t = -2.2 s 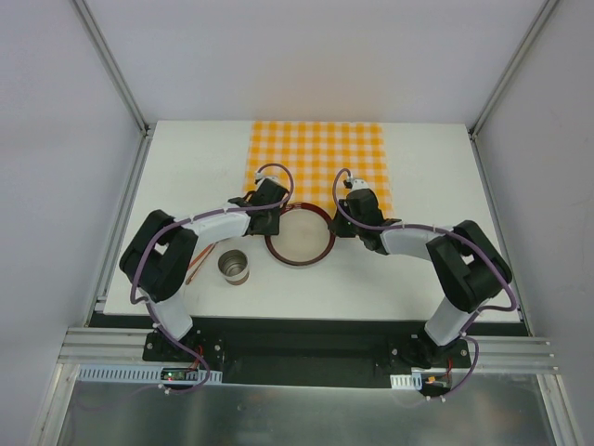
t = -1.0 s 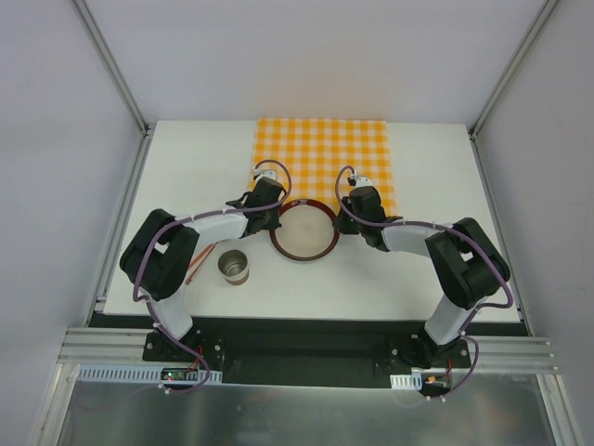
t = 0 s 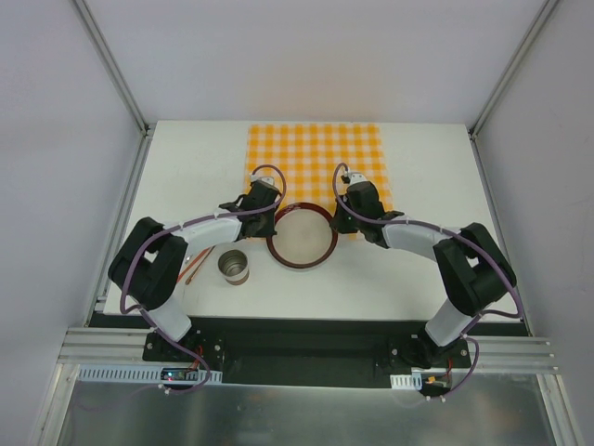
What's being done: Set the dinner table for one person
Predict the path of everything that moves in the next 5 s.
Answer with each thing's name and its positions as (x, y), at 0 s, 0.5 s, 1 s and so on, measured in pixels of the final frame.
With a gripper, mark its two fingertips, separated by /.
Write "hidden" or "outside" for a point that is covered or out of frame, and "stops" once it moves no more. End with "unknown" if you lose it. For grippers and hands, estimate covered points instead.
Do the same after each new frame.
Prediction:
red-rimmed plate: (302, 235) (302, 229) (306, 219) (308, 203) (312, 199) (315, 186) (316, 185) (315, 185) (314, 185) (314, 185) (314, 191)
robot's left gripper: (269, 231)/(271, 231) (268, 223)/(270, 223) (278, 203)/(279, 203) (280, 207)/(280, 207) (280, 206)/(280, 206) (277, 211)/(277, 211) (276, 213)/(277, 213) (268, 207)/(282, 209) (261, 203)/(283, 204) (270, 207)/(271, 207) (269, 212)/(270, 212)
robot's right gripper: (333, 223)/(334, 223) (332, 213)/(333, 213) (336, 204)/(337, 204) (337, 189)/(337, 189) (338, 189)/(339, 189) (343, 177)/(343, 177) (340, 176)/(346, 177) (364, 176)/(366, 176) (366, 194)/(366, 194) (366, 200)/(366, 200) (367, 212)/(367, 212)

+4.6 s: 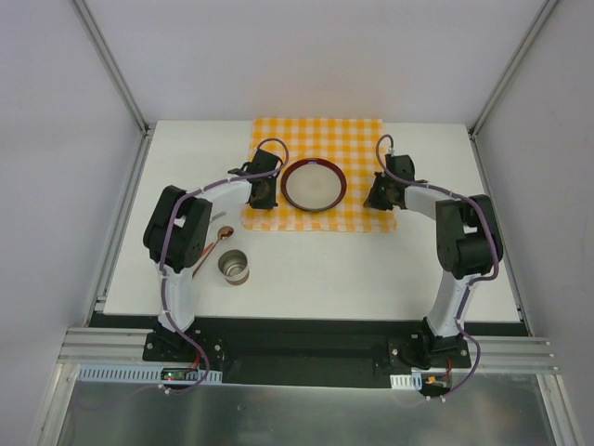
red-rimmed plate: (314, 185) (315, 194) (315, 205) (315, 216) stops
yellow checkered placemat: (318, 175) (320, 182) (319, 192) (319, 203) stops
metal cup: (234, 267) (234, 267) (234, 267) (234, 268) (234, 268) (233, 268) (225, 278) (222, 282) stops
robot's left gripper: (271, 208)/(271, 208) (269, 215)/(269, 215) (268, 232)/(268, 232) (269, 246)/(269, 246) (265, 252)/(272, 252) (264, 243)/(275, 243) (250, 259)/(261, 259) (247, 263)/(257, 263) (258, 233)/(272, 232) (265, 223)/(279, 224) (271, 213)/(285, 214)
robot's right gripper: (366, 204)/(366, 204) (368, 216)/(368, 216) (371, 227)/(371, 227) (372, 239)/(372, 239) (372, 242)/(374, 243) (367, 217)/(375, 219) (362, 229)/(369, 231) (361, 231)/(368, 233) (357, 216)/(367, 218) (350, 212)/(358, 213) (352, 213)/(359, 214)

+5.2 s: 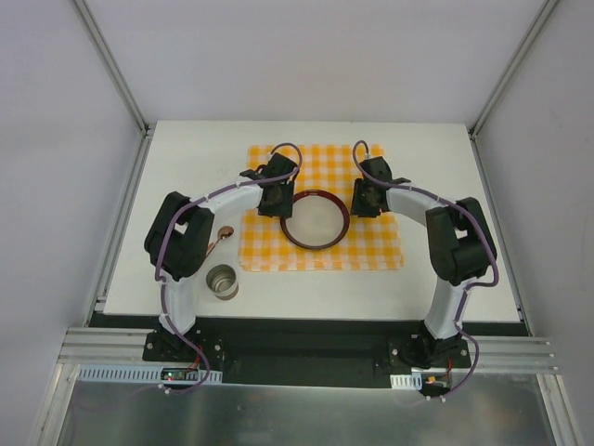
robot's right gripper: (351, 213)/(358, 214) (354, 206)/(361, 207) (350, 214)/(358, 215) (350, 215)/(357, 215) (350, 210)/(358, 211) (344, 212)/(351, 213) (344, 213)/(344, 213) (343, 212)/(343, 212) (345, 216)/(345, 216) (345, 203)/(345, 203) (343, 207)/(343, 207)

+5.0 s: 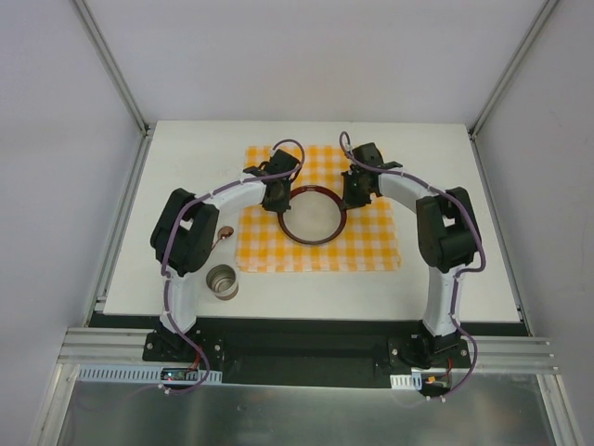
red-rimmed plate: (312, 215) (310, 206) stops
robot's left gripper: (281, 210)/(283, 210) (280, 203)/(281, 203) (281, 198)/(282, 198) (280, 198)/(281, 198) (280, 199)/(282, 199) (262, 204)/(289, 206) (274, 208)/(274, 208) (271, 229)/(271, 229) stops
robot's right gripper: (343, 208)/(343, 208) (341, 198)/(342, 198) (342, 195)/(342, 195) (341, 195)/(341, 195) (341, 196)/(342, 196) (343, 194)/(352, 194) (357, 204)/(357, 204) (358, 220)/(358, 220) (357, 225)/(357, 225) (350, 229)/(350, 229) (353, 230)/(353, 230)

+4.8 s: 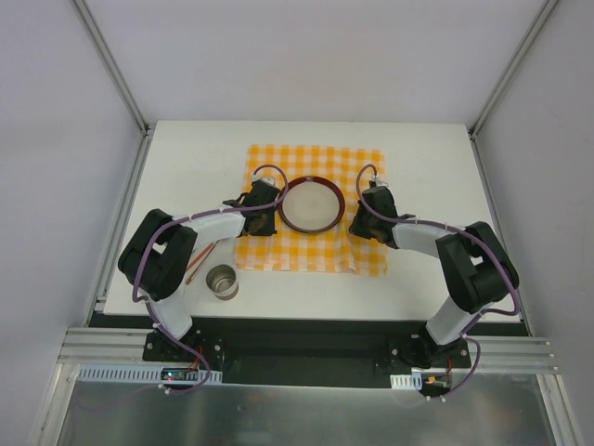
red-rimmed plate: (311, 204) (312, 206) (313, 208) (312, 210) (312, 212) (312, 214) (312, 215) (311, 217) stops
yellow checkered placemat: (313, 209) (316, 210) (317, 211) (316, 213) (316, 215) (315, 217) (313, 219) stops
robot's left gripper: (269, 233)/(269, 233) (269, 233)/(269, 233) (269, 236)/(270, 236) (270, 240)/(270, 240) (270, 242)/(271, 242) (270, 245)/(271, 245) (268, 246)/(269, 246) (267, 248)/(267, 248) (266, 249)/(266, 249) (264, 245)/(273, 246) (260, 233)/(274, 234)
robot's right gripper: (351, 229)/(351, 229) (358, 231)/(358, 231) (364, 228)/(364, 228) (366, 228)/(366, 228) (367, 232)/(367, 232) (366, 234)/(366, 234) (361, 237)/(361, 237) (362, 238)/(362, 238) (368, 239)/(372, 240) (383, 202)/(391, 204) (378, 224)/(386, 225)

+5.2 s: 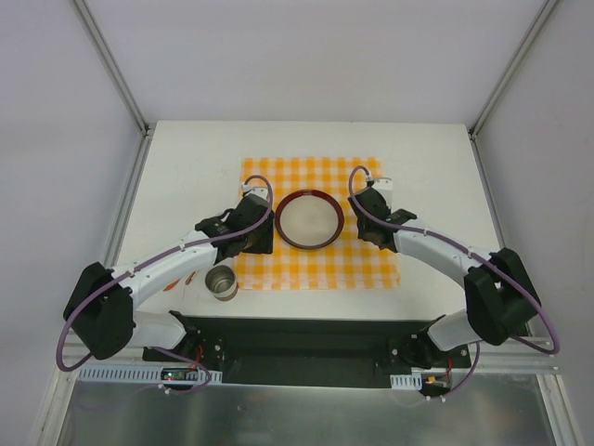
robot's left gripper: (257, 243)/(271, 244) (247, 240)/(264, 241) (237, 231)/(252, 231) (230, 234)/(242, 233) (222, 248)/(227, 247) (216, 248)/(220, 247) (212, 251)/(215, 251) (218, 259)/(221, 258) (218, 266)/(224, 265) (213, 267)/(221, 266) (211, 269)/(221, 267)
robot's right gripper: (367, 230)/(375, 230) (319, 226)/(327, 224) (307, 235)/(315, 232) (336, 216)/(345, 214) (361, 211)/(370, 211) (361, 214)/(370, 214) (358, 217)/(366, 217) stops

